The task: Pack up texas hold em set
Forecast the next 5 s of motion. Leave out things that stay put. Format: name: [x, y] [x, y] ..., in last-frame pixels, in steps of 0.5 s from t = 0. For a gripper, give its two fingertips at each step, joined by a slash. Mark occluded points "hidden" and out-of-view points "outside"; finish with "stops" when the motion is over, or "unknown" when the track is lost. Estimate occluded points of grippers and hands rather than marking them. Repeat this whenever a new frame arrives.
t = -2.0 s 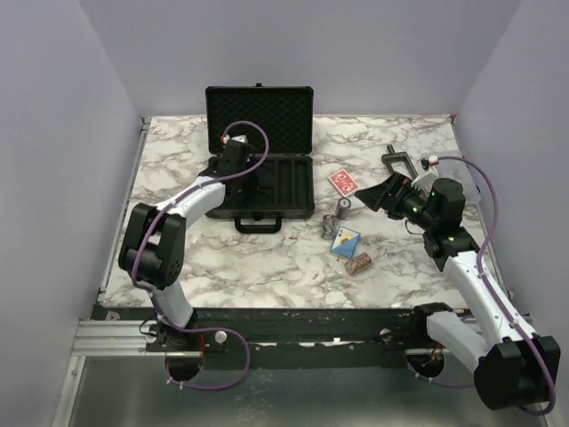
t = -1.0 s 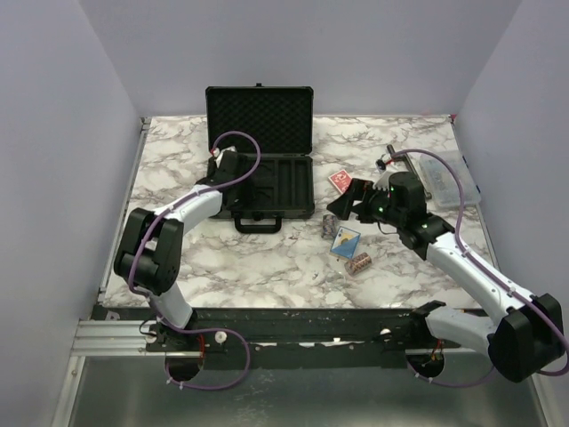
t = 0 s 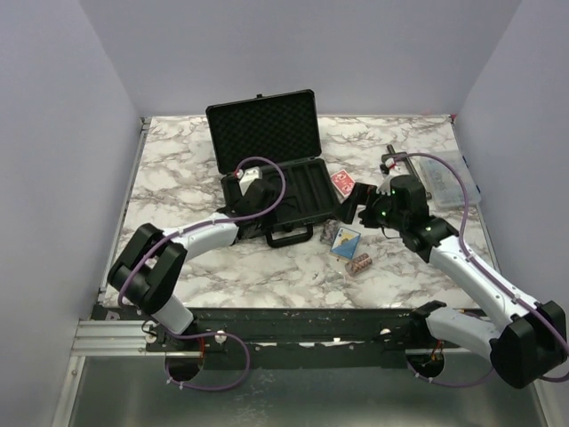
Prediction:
black poker case: [272, 165] [270, 180] stops
orange-brown poker chip stack: [358, 263] [363, 271] [370, 280] [375, 286] [373, 284] [373, 284] [374, 285] [374, 283] [371, 280] [369, 277] [368, 273]
dark gray poker chip stack: [329, 232] [333, 246] stops
robot's left gripper: [267, 219]/[274, 217] [269, 235]/[282, 232] [241, 233]/[268, 232] [218, 242]/[244, 246] [216, 243]/[242, 249] [216, 243]/[242, 249] [216, 244]/[242, 250] stops
robot's right gripper: [334, 211]/[358, 214] [345, 209]/[371, 216] [351, 206]/[378, 216] [369, 214]/[396, 231] [382, 263]/[408, 284] [377, 272]/[400, 293] [375, 276]/[391, 292] [376, 274]/[386, 283] [370, 265]/[391, 281] [368, 265]/[384, 278] [369, 264]/[378, 272]

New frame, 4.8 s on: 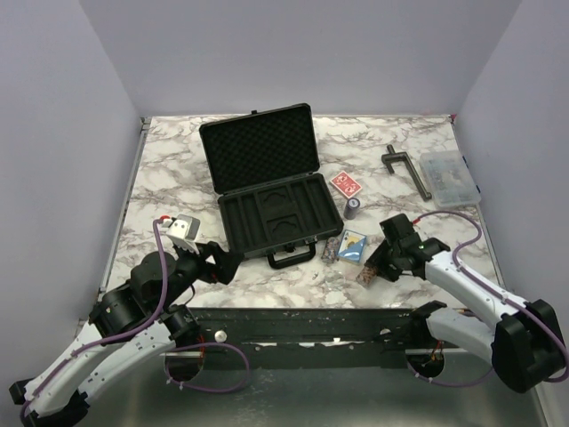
orange-brown poker chip stack: [367, 275] [370, 271] [366, 259] [336, 248] [327, 230] [319, 219] hidden hidden hidden [311, 220] [286, 220]
robot's left gripper: [218, 246]/[243, 254] [219, 247]/[244, 256] [230, 253]/[254, 263] [236, 255]/[260, 268] [272, 238]/[297, 248] [297, 222]/[320, 230] [305, 219]/[326, 228] [310, 219]/[327, 226] [313, 219]/[324, 223] [305, 227]/[316, 231] [286, 227]/[298, 229]
robot's right gripper: [369, 264]/[378, 272] [371, 261]/[381, 268] [365, 248]/[374, 253] [339, 234]/[347, 237] [323, 213]/[329, 214] [317, 211]/[322, 212] [315, 212]/[319, 212] [314, 212]/[317, 212] [314, 210]/[318, 210] [321, 195]/[333, 195] [333, 187]/[351, 193]

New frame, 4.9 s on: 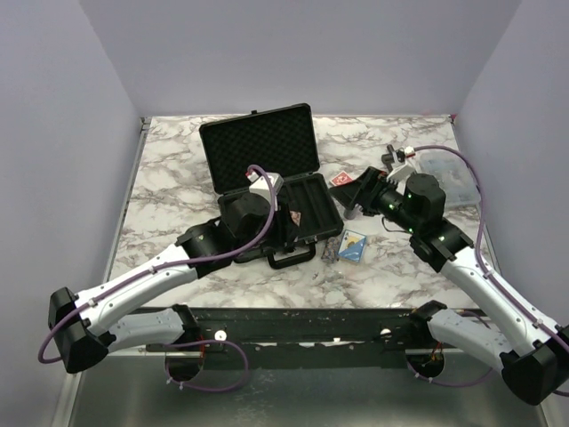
orange-brown poker chip stack: [293, 221] [258, 218] [234, 211] hidden [233, 209] [233, 210] [233, 211] [233, 212] hidden hidden hidden
robot's left gripper: [288, 227]/[300, 229] [257, 220]/[268, 223] [227, 219]/[238, 216] [225, 207]/[236, 204] [229, 209]/[240, 207] [228, 211]/[239, 208] [220, 208]/[242, 202] [226, 210]/[232, 209] [235, 221]/[236, 221] [236, 218]/[236, 218] [232, 215]/[237, 214]
robot's right gripper: [331, 188]/[348, 192] [336, 188]/[353, 198] [329, 197]/[345, 206] [328, 205]/[345, 213] [329, 209]/[347, 216] [328, 210]/[348, 216] [326, 212]/[346, 218] stops

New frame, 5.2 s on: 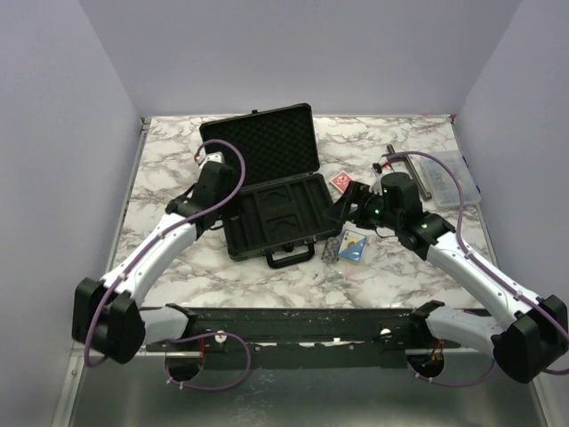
robot's left gripper: [220, 209]/[240, 205] [204, 213]/[236, 211] [202, 229]/[233, 230] stops
robot's right gripper: [325, 212]/[346, 217] [325, 206]/[348, 208] [325, 210]/[348, 219] [324, 203]/[351, 212] [327, 198]/[356, 203] [336, 201]/[366, 204] [337, 198]/[365, 201] [344, 198]/[367, 200] [346, 201]/[363, 203] stops

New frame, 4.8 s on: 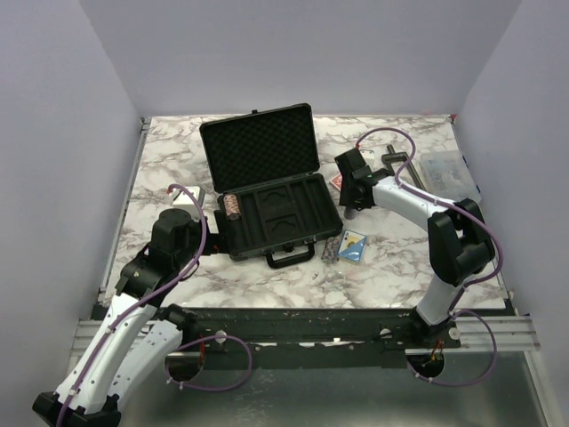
purple poker chip stack: [351, 208] [352, 210] [344, 209] [328, 205] [311, 212] [295, 233] [280, 251] [266, 255] [261, 257] hidden [256, 253]
robot's left gripper: [204, 230]/[234, 231] [204, 231]/[234, 232] [204, 230]/[234, 231] [209, 228]/[237, 236] [226, 230]/[249, 247] [242, 238]/[258, 260] [251, 244]/[263, 265] [256, 247]/[267, 269] [256, 247]/[267, 267] [259, 249]/[266, 261] [259, 252]/[265, 261]
robot's right gripper: [348, 203]/[360, 204] [349, 203]/[361, 204] [350, 201]/[362, 202] [331, 191]/[342, 191] [312, 201]/[320, 201] [296, 223]/[302, 221] [280, 241]/[285, 237] [262, 243]/[267, 239] [257, 251]/[261, 247] [253, 249]/[257, 245] [252, 250]/[257, 246]

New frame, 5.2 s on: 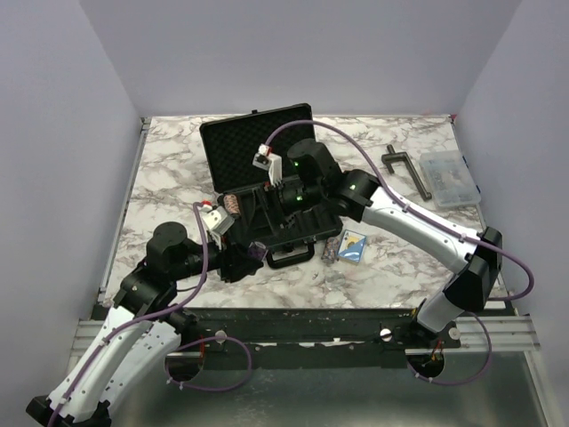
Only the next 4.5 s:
purple poker chip stack: [256, 253] [246, 243] hidden hidden [237, 234] [238, 233] [239, 231] [240, 230] hidden hidden
robot's left gripper: [257, 253]/[263, 261] [246, 244]/[255, 249] [231, 236]/[242, 233] [232, 229]/[243, 226] [234, 230]/[245, 227] [228, 230]/[245, 226] [228, 222]/[238, 220] [237, 244]/[240, 243] [241, 242]/[243, 242] [237, 239]/[240, 239]
robot's right gripper: [245, 239]/[256, 230] [270, 204]/[295, 197] [285, 211]/[312, 204] [290, 215]/[317, 208] [293, 218]/[319, 211] [293, 219]/[320, 212] [293, 219]/[320, 212] [290, 223]/[316, 215] stops

